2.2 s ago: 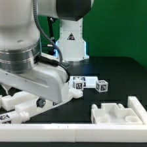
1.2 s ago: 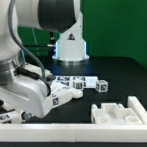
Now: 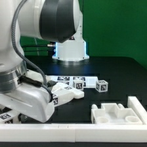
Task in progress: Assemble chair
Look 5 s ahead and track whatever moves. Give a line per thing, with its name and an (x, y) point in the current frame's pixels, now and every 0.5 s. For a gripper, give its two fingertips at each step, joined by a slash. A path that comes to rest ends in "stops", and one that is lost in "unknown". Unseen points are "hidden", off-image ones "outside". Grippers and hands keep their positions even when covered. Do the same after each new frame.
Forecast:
white chair leg: (10, 119) (26, 107) (51, 91) (72, 87) (98, 81) (113, 80) (117, 85) (117, 91) (119, 93) stops
gripper: (9, 113)/(21, 118) (25, 99)/(36, 103) (45, 83)/(56, 86) (66, 78)/(78, 82) (94, 73)/(104, 77) (113, 72)/(122, 76) (116, 73)/(126, 77) (120, 85)/(128, 89) (118, 84)/(129, 89) (107, 76)/(128, 83) (100, 76)/(121, 84)

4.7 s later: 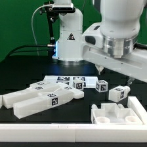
white chair leg: (119, 94) (119, 94) (119, 94) (119, 94) (119, 94) (119, 94) (119, 94) (119, 94) (116, 93) (112, 77) (108, 65)
gripper: (105, 75)/(126, 83) (104, 79)/(123, 88) (105, 77)/(123, 86) (110, 80)/(131, 86) (107, 84)/(128, 88) (103, 82)/(122, 86) (107, 87)/(126, 92) (106, 90)/(124, 95) (110, 91)/(119, 94) (106, 70)/(115, 71) (103, 64)/(113, 65)

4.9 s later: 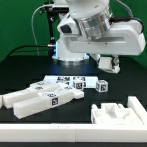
white chair leg: (109, 65) (107, 66) (114, 72) (124, 77) (127, 86) (131, 93) (134, 97) (133, 100) (135, 104) (136, 106) (136, 106)
gripper: (103, 63)/(113, 64) (101, 64)/(113, 63) (105, 69)/(117, 68) (117, 70)/(131, 69) (118, 80)/(132, 80) (120, 82)/(133, 81) (127, 90)/(140, 90) (127, 92)/(140, 92) (126, 96)/(139, 96) (130, 99)/(143, 99) (127, 100)/(145, 100)

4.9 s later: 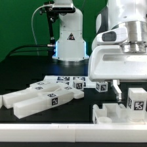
gripper: (130, 100)/(143, 99) (125, 97)/outside (127, 97)/outside (134, 97)/outside (130, 97)/(143, 100) (131, 97)/(139, 100) (124, 96)/outside (124, 98)/outside (132, 98)/(146, 99) (136, 95)/(145, 99) (136, 95)/(145, 102)

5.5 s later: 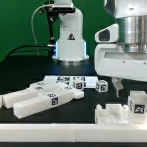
gripper: (125, 97)/outside (120, 100)/outside (128, 100)/(144, 101) (130, 98)/(139, 101) (133, 98)/(136, 102) (123, 98)/outside (123, 99)/outside (131, 100)/(145, 102) (136, 98)/(142, 102) (141, 99)/(140, 104) (135, 98)/outside

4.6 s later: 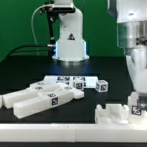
white chair leg: (137, 110) (137, 110) (137, 110) (137, 110) (137, 110) (134, 110) stops
gripper: (139, 98)/(142, 106) (134, 98)/outside (123, 101)/outside (132, 101)/(144, 104) (135, 100)/(138, 104) (133, 100)/(133, 104) (128, 84)/(131, 91) (126, 80)/(129, 87) (97, 77)/(100, 83) (91, 78)/(102, 83) (59, 80)/(75, 85)

